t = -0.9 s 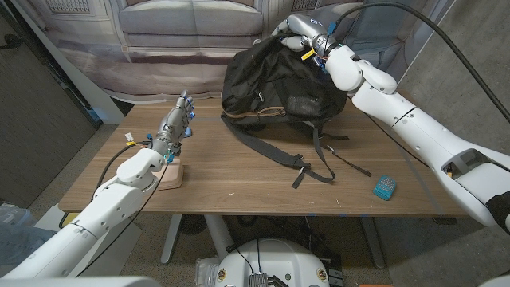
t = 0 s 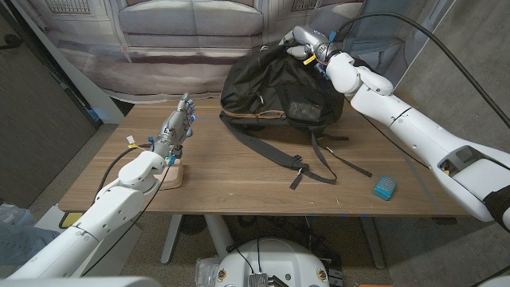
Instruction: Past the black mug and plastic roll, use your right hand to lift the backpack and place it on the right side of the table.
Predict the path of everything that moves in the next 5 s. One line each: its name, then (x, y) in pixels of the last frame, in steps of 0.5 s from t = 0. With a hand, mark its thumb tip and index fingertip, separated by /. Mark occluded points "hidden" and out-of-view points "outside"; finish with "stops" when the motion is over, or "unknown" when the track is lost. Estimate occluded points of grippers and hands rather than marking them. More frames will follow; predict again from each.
black backpack: (280, 92) (278, 97) (276, 101) (273, 107) (270, 111) (268, 113) (267, 114) stops
right robot hand: (287, 50)/(279, 45) (287, 57)/(279, 52) (286, 65)/(280, 60) (283, 73)/(276, 68) (279, 81)/(272, 77) (276, 86)/(269, 81) (272, 90)/(266, 85) (269, 92)/(263, 86) (265, 93)/(261, 85) (265, 96)/(259, 85) (262, 93)/(258, 81)

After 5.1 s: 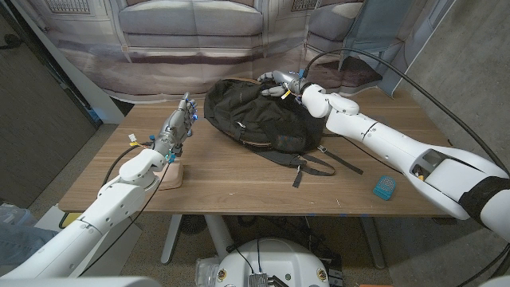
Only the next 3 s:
right robot hand: (261, 92)/(258, 80) (260, 91)/(259, 76) (258, 88)/(261, 70) (260, 84)/(265, 66) (262, 80)/(268, 61) (263, 74)/(269, 56) (262, 69)/(269, 53)

